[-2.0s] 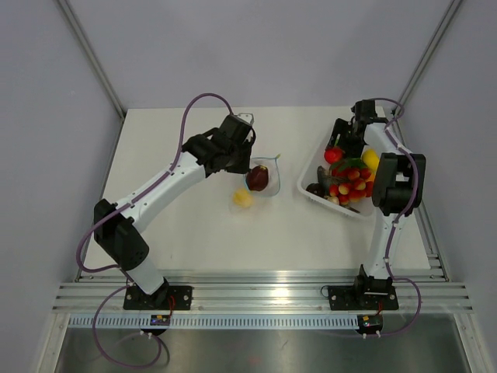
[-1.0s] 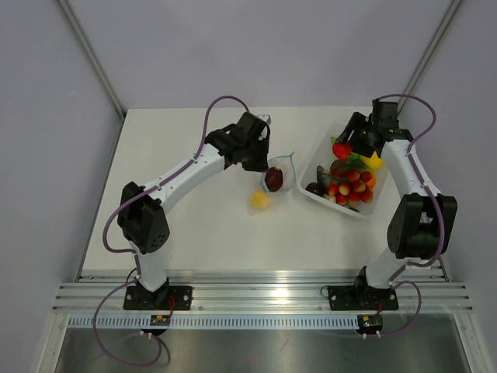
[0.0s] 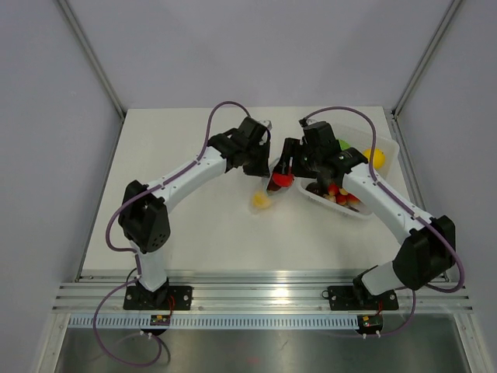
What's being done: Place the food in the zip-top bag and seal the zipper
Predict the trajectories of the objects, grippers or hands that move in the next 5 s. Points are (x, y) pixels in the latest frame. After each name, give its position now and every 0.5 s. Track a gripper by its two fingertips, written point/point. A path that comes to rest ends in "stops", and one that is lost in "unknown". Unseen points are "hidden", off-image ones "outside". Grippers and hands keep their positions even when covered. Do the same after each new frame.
red tomato: (283, 178) (275, 189) (275, 194) (272, 197) (273, 194) (273, 195) (274, 195) (275, 195) (278, 194) stops
green bitter gourd: (346, 150) (346, 150) (346, 150) (349, 152) (349, 153) (350, 154) (352, 152) (353, 147) (342, 145) (326, 150) (311, 170)
robot's right gripper: (277, 170)/(294, 172) (291, 164)/(309, 166) (342, 141)/(356, 145) (341, 148)/(363, 145) (338, 151)/(358, 144) (340, 152)/(354, 148) (343, 152)/(356, 151) (348, 138)/(361, 140) (339, 145)/(351, 147) (324, 153)/(334, 155) (310, 170)/(317, 173)

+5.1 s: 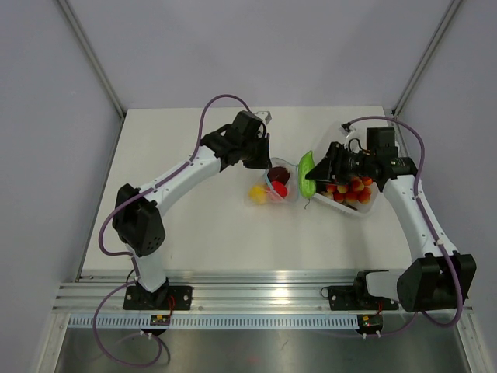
red tomato: (277, 190) (278, 190) (277, 190) (274, 191) (275, 186) (273, 188) (272, 195) (270, 200) stops
green bitter gourd: (307, 176) (292, 179) (284, 185) (280, 182) (279, 169) (276, 166) (275, 175) (277, 183) (280, 188) stops
dark red fruit: (278, 176) (279, 176) (278, 177) (276, 180) hidden hidden (262, 182) (266, 183) (274, 184) (277, 187) (282, 194)
small yellow fruit: (259, 194) (259, 194) (258, 195) (256, 197) (261, 196) (259, 199) (259, 206) (256, 206) (255, 204) (256, 205) (257, 208)
robot's left gripper: (271, 166)/(271, 166) (272, 165)/(272, 165) (272, 169)/(272, 169) (271, 171)/(271, 171) (272, 176)/(272, 176) (270, 176)/(270, 176) (270, 178)/(270, 178) (271, 178)/(271, 178) (272, 178)/(272, 178) (269, 177)/(270, 177) (256, 164)/(273, 174)
robot's right gripper: (307, 176)/(314, 179) (292, 181)/(297, 184) (285, 186)/(289, 190) (282, 180)/(286, 186) (281, 165)/(284, 173) (279, 158)/(281, 166) (277, 173)/(281, 180) (276, 173)/(291, 184) (293, 179)/(308, 185) (300, 191)/(300, 191) (290, 185)/(290, 185)

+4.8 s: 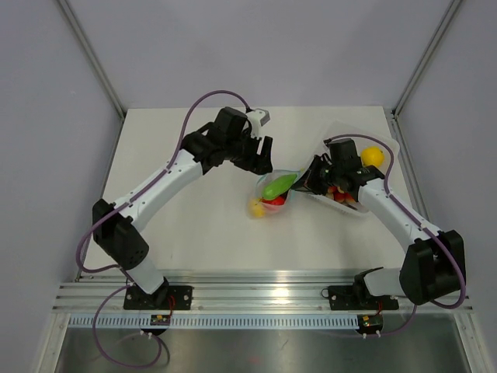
clear zip-top bag: (273, 193) (274, 195) (274, 197) (274, 198) (273, 203) (268, 205) (268, 208) (267, 210) (267, 210) (266, 210) (266, 206)
red tomato: (273, 202) (271, 203) (271, 204) (271, 206) (270, 212) (263, 214) (263, 218) (262, 219) (262, 220) (260, 221) (262, 216)
green bitter gourd: (279, 186) (280, 187) hidden hidden (281, 196) (274, 198) (273, 202) stops
dark red fruit: (279, 192) (289, 197) (290, 199) (290, 200) (288, 207) (284, 210) (284, 213) (283, 214) (283, 214) (283, 213) (287, 212)
small yellow fruit: (257, 207) (258, 209) (257, 211) (257, 213) (253, 214) (248, 218) (247, 221) (246, 223) (247, 224) (247, 224) (253, 218)
robot's left gripper: (255, 163)/(272, 170) (270, 182)/(285, 194) (277, 187)/(286, 195) (285, 193)/(285, 193) (278, 206)/(278, 206) (272, 205)/(272, 205) (271, 210)/(271, 210) (272, 211)/(272, 211) (272, 212)/(272, 212) (271, 210)/(272, 211) (266, 171)/(279, 187)
robot's right gripper: (293, 188)/(293, 188) (287, 182)/(287, 182) (285, 184)/(285, 184) (285, 185)/(286, 186) (289, 179)/(297, 183) (303, 204)/(314, 199) (297, 204)/(306, 198) (291, 201)/(297, 194) (287, 197)/(291, 192) stops

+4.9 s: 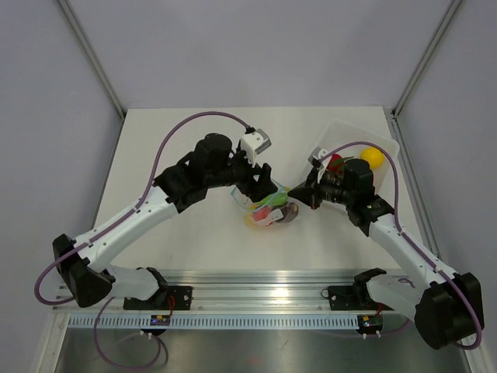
clear zip-top bag: (266, 205) (267, 209) (267, 210) (266, 209) (265, 209) (265, 210) (263, 212) (262, 211) (253, 214) (241, 218) (242, 219)
red tomato: (262, 215) (261, 218) (260, 218) (260, 218) (260, 218) (260, 218) (262, 218) (259, 217) (248, 221) (237, 226) (238, 227)
green bitter gourd: (270, 200) (270, 204) (269, 205) (268, 203) (268, 203) (268, 204) (267, 204) (264, 202) (253, 205) (242, 208) (244, 209)
dark red fruit: (287, 211) (287, 215) (286, 217) (286, 216) (286, 216) (286, 216) (284, 212) (280, 209) (268, 213) (256, 218) (258, 218)
small yellow fruit: (252, 218) (254, 216) (253, 214) (251, 212) (251, 211) (252, 211) (249, 212) (245, 217) (233, 225) (221, 230) (223, 231)
robot's left gripper: (264, 173)/(278, 189) (281, 181)/(285, 201) (288, 192)/(288, 205) (289, 196)/(289, 201) (287, 198)/(287, 198) (286, 199)/(286, 199) (278, 201)/(278, 201) (262, 203)/(262, 203) (239, 208)/(239, 209) (228, 214)/(228, 214) (229, 214)/(229, 214)
robot's right gripper: (288, 193)/(288, 193) (288, 196)/(288, 196) (287, 198)/(287, 198) (287, 199)/(287, 199) (287, 198)/(287, 198) (289, 199)/(289, 199) (292, 196)/(292, 196) (293, 192)/(293, 192) (296, 187)/(296, 187) (293, 187)/(293, 187) (277, 207)/(284, 197)

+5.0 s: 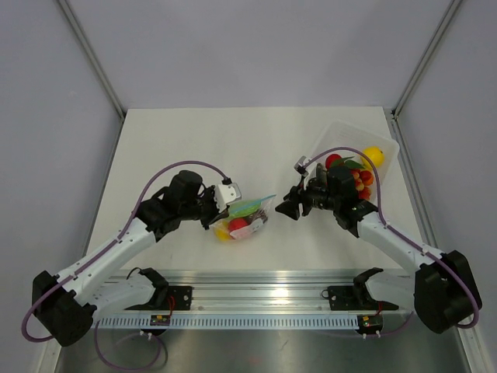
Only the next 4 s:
clear zip-top bag: (242, 219) (243, 220) (245, 217) (252, 211) (256, 207) (253, 202) (249, 185) (256, 197) (262, 209)
red tomato: (238, 227) (241, 227) (243, 225) (250, 219) (254, 214) (252, 209) (246, 192) (251, 203) (256, 213)
green bitter gourd: (244, 209) (245, 209) (245, 206) (251, 201) (254, 197) (252, 192) (246, 176) (255, 190) (264, 203)
dark red fruit: (258, 218) (259, 218) (261, 212) (268, 206) (271, 202) (269, 198) (263, 181) (265, 187) (267, 194)
small yellow fruit: (224, 232) (226, 232) (228, 232) (235, 226) (238, 222) (236, 218) (232, 199) (235, 203) (238, 207)
robot's left gripper: (229, 214)/(229, 214) (230, 216)/(230, 216) (230, 216)/(230, 216) (231, 212)/(231, 213) (226, 211)/(226, 212) (224, 207)/(224, 208) (206, 165)/(226, 187) (175, 165)/(205, 174) (173, 179)/(202, 184)
robot's right gripper: (276, 208)/(283, 198) (268, 204)/(275, 194) (268, 194)/(268, 194) (279, 185)/(279, 185) (283, 182)/(283, 182) (280, 179)/(280, 179) (265, 161)/(283, 153) (303, 156)/(329, 158) (331, 177)/(359, 185)

